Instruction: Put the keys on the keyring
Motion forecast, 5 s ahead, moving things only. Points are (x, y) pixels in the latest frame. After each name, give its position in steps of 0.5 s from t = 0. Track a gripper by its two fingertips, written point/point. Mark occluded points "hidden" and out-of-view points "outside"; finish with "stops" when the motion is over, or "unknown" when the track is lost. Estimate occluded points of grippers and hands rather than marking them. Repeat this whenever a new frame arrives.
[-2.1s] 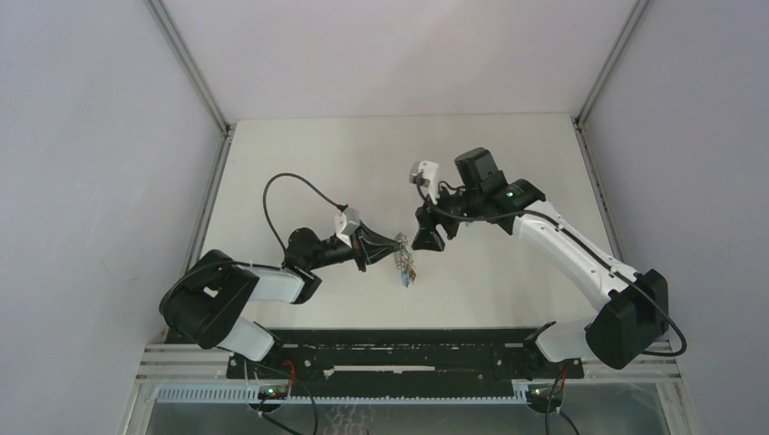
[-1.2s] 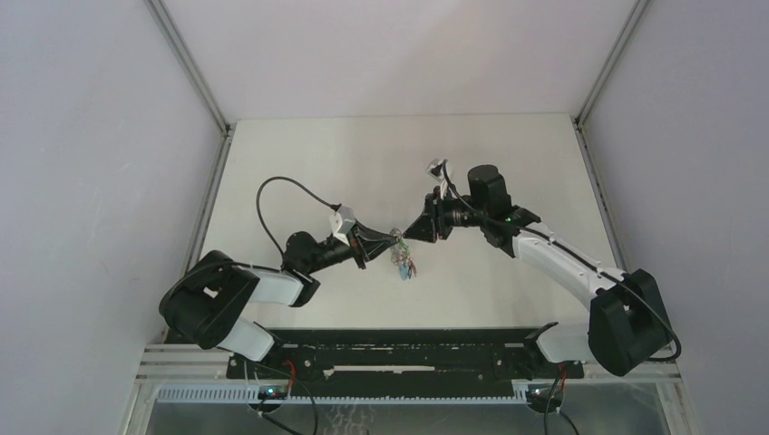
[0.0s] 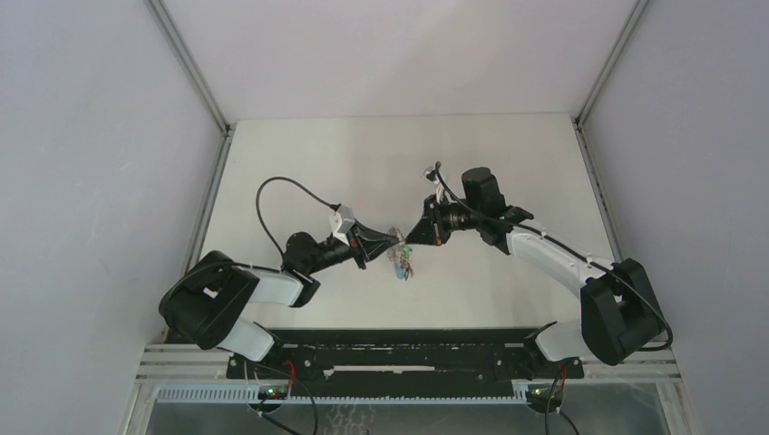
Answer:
robot's right gripper: (405, 240)/(405, 240) (403, 242)/(407, 238) (407, 236)/(409, 227) (403, 242)/(403, 236) (401, 242)/(401, 241) (401, 241)/(401, 241) (402, 246)/(402, 246) (402, 250)/(402, 250) (415, 235)/(419, 226) (401, 235)/(404, 228) (400, 236)/(401, 234)

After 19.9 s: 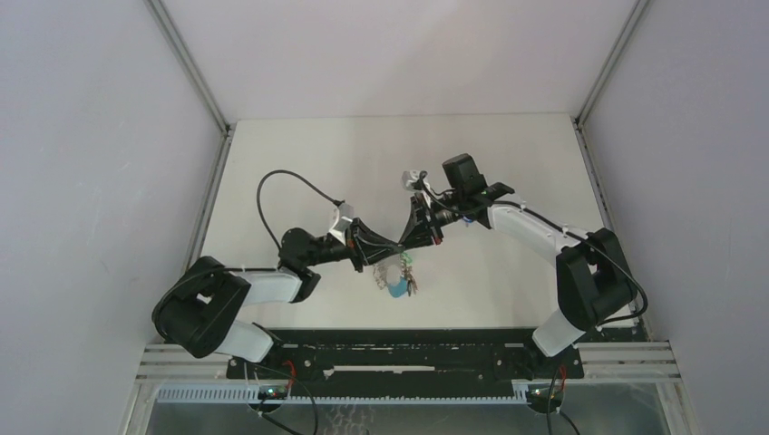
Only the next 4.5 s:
metal keyring with blue handle: (393, 269) (402, 264) (386, 248) (385, 244) (382, 246) (378, 246) stops
key with green tag: (406, 258) (411, 264) (385, 251) (386, 249) (394, 264) (398, 260) stops
robot's left gripper: (403, 248)/(403, 248) (399, 242)/(399, 242) (385, 229)/(385, 229) (378, 230)/(378, 230) (401, 250)/(401, 250) (386, 244)/(397, 254) (323, 218)/(354, 227) (270, 232)/(303, 236) (255, 248)/(289, 253) (259, 250)/(292, 255)
robot's right gripper: (397, 248)/(397, 247) (410, 241)/(412, 231) (439, 238)/(461, 218) (462, 225)/(493, 214) (478, 233)/(510, 220) (479, 237)/(511, 224) (504, 236)/(542, 229) (523, 240)/(563, 237) stops

